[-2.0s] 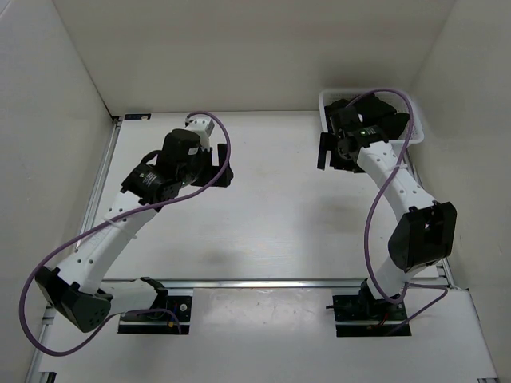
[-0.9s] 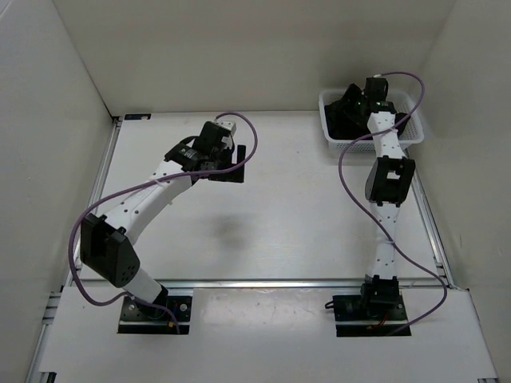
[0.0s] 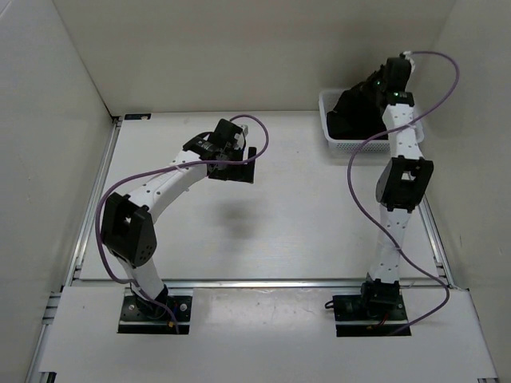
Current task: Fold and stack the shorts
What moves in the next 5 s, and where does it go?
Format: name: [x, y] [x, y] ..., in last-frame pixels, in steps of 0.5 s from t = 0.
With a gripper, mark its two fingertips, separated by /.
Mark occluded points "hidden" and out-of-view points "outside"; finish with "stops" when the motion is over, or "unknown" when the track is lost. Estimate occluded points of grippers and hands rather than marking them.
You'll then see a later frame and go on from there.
black shorts: [361, 112] [321, 135] [295, 234] [295, 230] [295, 230] [258, 186] [197, 112] [259, 182] [260, 181] [262, 178] [260, 165]
robot's left gripper: [228, 179]/[252, 181] [207, 178]/[231, 172] [184, 180]/[207, 169] [227, 215]/[251, 209] [244, 193]/[258, 187] [199, 128]/[199, 128] [279, 134]/[279, 134] [261, 157]/[285, 155] [184, 207]/[206, 197] [186, 217]/[204, 206] [183, 190]/[183, 190]
robot's right gripper: [362, 86]/[362, 86] [340, 39]/[340, 39] [302, 164]/[317, 167] [311, 206]/[330, 207] [310, 211]/[331, 212] [309, 198]/[331, 199] [318, 184]/[340, 188] [332, 197]/[355, 203] [282, 232]/[305, 227] [259, 243]/[272, 236] [290, 209]/[290, 209]

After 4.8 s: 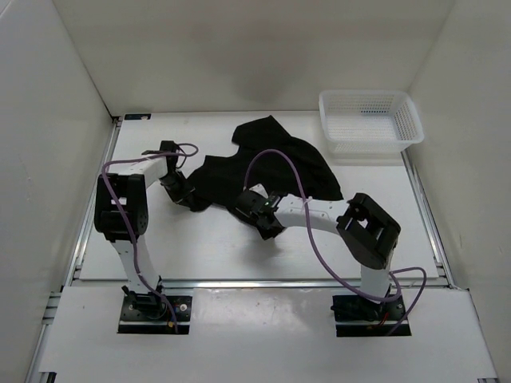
black shorts: [265, 174] [249, 145] [247, 185] [247, 187] [247, 188] [247, 188] [244, 166] [240, 140] [234, 142] [235, 122] [220, 83]
robot's left gripper: [192, 206]/[192, 206] [162, 127]/[162, 127] [163, 230]/[181, 212] [163, 227]/[182, 210] [179, 223]/[181, 221] [180, 220]/[180, 220] [178, 202]/[178, 202] [154, 108]/[154, 108] [117, 82]/[117, 82] [134, 61]/[134, 61] [117, 35]/[117, 35]
robot's right gripper: [273, 232]/[273, 232] [324, 128]/[324, 128] [322, 217]/[346, 214] [311, 226]/[323, 232] [298, 226]/[310, 241] [299, 231]/[305, 247] [306, 193]/[306, 193] [327, 115]/[327, 115] [347, 96]/[347, 96] [327, 84]/[327, 84] [317, 55]/[317, 55]

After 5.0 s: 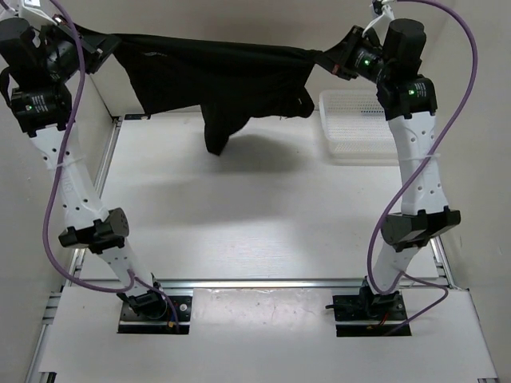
black shorts: [220, 81] [240, 161] [243, 207] [244, 214] stops
robot's left gripper: [117, 36]/[117, 36] [155, 179]/[155, 179] [136, 196]/[152, 176] [187, 150]/[203, 144] [197, 164]/[214, 159] [198, 168]/[198, 168] [194, 173]/[204, 168] [198, 165]/[212, 157] [206, 165]/[206, 165] [183, 184]/[183, 184] [171, 182]/[190, 170]
robot's right gripper: [317, 57]/[317, 57] [317, 169]/[317, 169] [318, 201]/[327, 204] [309, 176]/[316, 179] [300, 171]/[314, 176] [306, 174]/[308, 175] [305, 173]/[308, 174] [305, 173]/[307, 174] [305, 173]/[307, 174] [306, 174]/[307, 174] [302, 174]/[318, 180]

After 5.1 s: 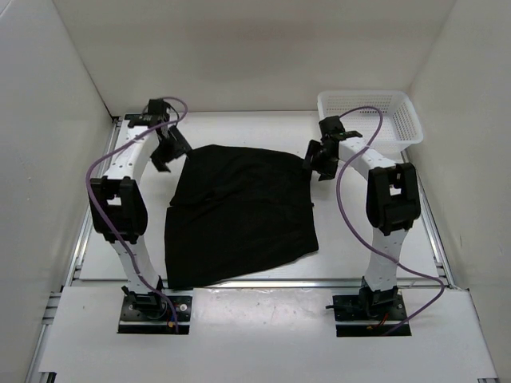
black shorts: [240, 213] [240, 213] [240, 203] [239, 198] [239, 198] [239, 198] [241, 192] stops
robot's left gripper: [171, 171]/[188, 159] [188, 172]/[198, 166] [190, 158]/[200, 152] [170, 141]/[185, 129] [162, 151]/[162, 151] [186, 227]/[186, 227] [189, 205]/[189, 205] [171, 206]/[190, 195] [183, 257]/[193, 247] [187, 260]/[198, 251] [193, 255]/[193, 255]
robot's right gripper: [303, 173]/[318, 179] [301, 171]/[302, 171] [287, 159]/[297, 161] [279, 140]/[298, 146] [301, 167]/[301, 167] [313, 223]/[327, 234] [308, 219]/[313, 225] [312, 214]/[312, 214] stops

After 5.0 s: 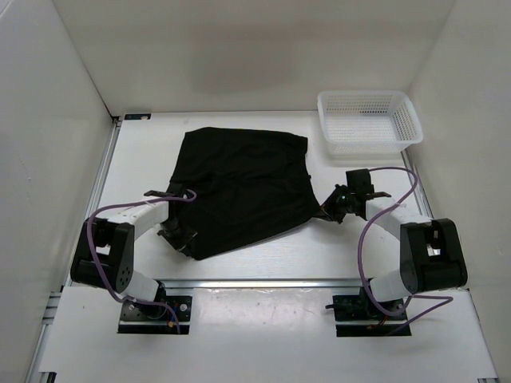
black shorts: [242, 188] [248, 172] [255, 196] [253, 185] [252, 166] [258, 166] [263, 199] [259, 203] [265, 186] stops
robot's left gripper: [193, 255]/[193, 255] [184, 209]/[184, 209] [180, 241]/[180, 241] [188, 175]/[188, 175] [197, 133]/[197, 133] [190, 172]/[190, 172] [180, 233]/[180, 233] [188, 173]/[188, 173] [197, 159]/[218, 150] [190, 179]/[208, 171] [198, 200]/[213, 195]
robot's right gripper: [313, 214]/[313, 214] [322, 196]/[322, 196] [332, 228]/[332, 228] [336, 197]/[336, 197] [328, 160]/[328, 160] [330, 183]/[330, 183] [342, 238]/[342, 238] [343, 216]/[343, 216] [333, 171]/[357, 183] [337, 207]/[346, 212] [325, 198]/[343, 208]

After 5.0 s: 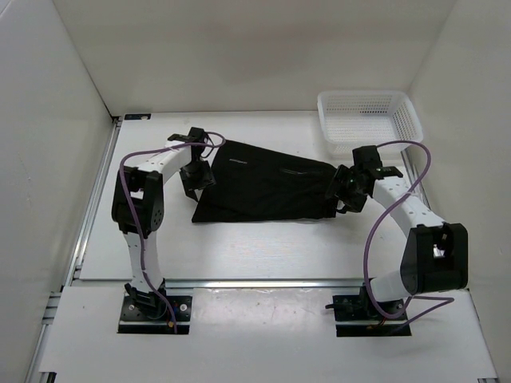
black shorts: [265, 186] [265, 186] [265, 186] [265, 186] [265, 186] [265, 186] [264, 189] [266, 202] [271, 215] [273, 222] [273, 223]
robot's left gripper: [198, 200]/[212, 196] [206, 199]/[206, 199] [199, 199]/[209, 196] [200, 204]/[208, 202] [205, 202]/[205, 202] [203, 197]/[203, 197] [203, 195]/[203, 195] [202, 222]/[202, 222] [217, 256]/[217, 256] [220, 250]/[220, 250] [222, 252]/[222, 252]
robot's right gripper: [325, 198]/[342, 208] [323, 195]/[343, 206] [320, 187]/[342, 200] [318, 191]/[339, 202] [318, 191]/[338, 201] [325, 195]/[330, 198] [327, 195]/[327, 195] [330, 202]/[330, 202] [322, 198]/[344, 209] [323, 209]/[345, 221] [335, 205]/[356, 218]

